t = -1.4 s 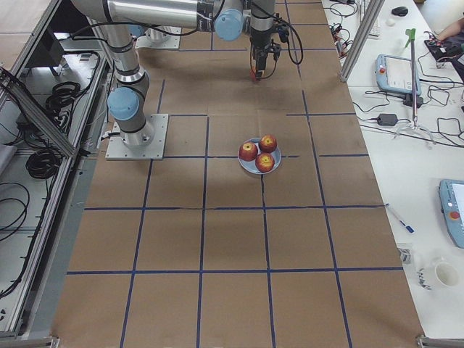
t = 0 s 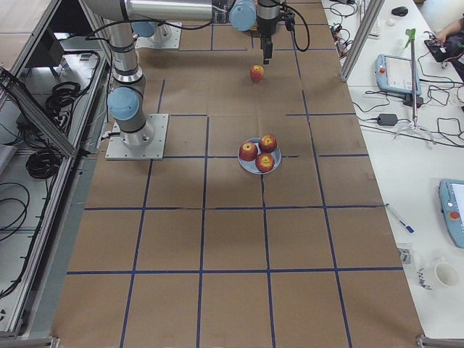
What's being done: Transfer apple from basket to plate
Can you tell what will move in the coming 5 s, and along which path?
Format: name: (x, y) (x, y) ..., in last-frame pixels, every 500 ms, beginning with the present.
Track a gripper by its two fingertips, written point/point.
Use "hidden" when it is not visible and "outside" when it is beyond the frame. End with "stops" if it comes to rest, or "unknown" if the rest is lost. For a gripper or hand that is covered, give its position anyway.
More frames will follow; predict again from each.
red-yellow apple: (257, 73) (257, 73) (257, 73) (257, 73) (258, 71) (259, 70) (262, 81) (268, 103) (273, 124) (269, 134) (264, 142)
right gripper: (266, 64)/(266, 59) (269, 58)/(269, 54) (266, 67)/(266, 62) (264, 72)/(264, 67) (264, 74)/(263, 68) (263, 75)/(262, 69) (266, 87)/(265, 80) (272, 109)/(271, 102) (279, 131)/(277, 123) (275, 140)/(273, 132) (272, 147)/(270, 139)

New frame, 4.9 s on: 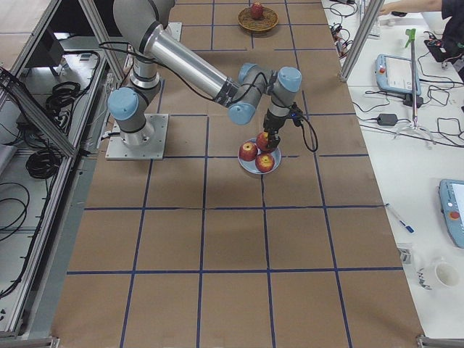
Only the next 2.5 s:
right gripper: (271, 147)/(270, 139) (275, 147)/(273, 137) (278, 146)/(276, 135) (274, 127)/(273, 117) (267, 99)/(266, 92) (260, 72)/(260, 67)

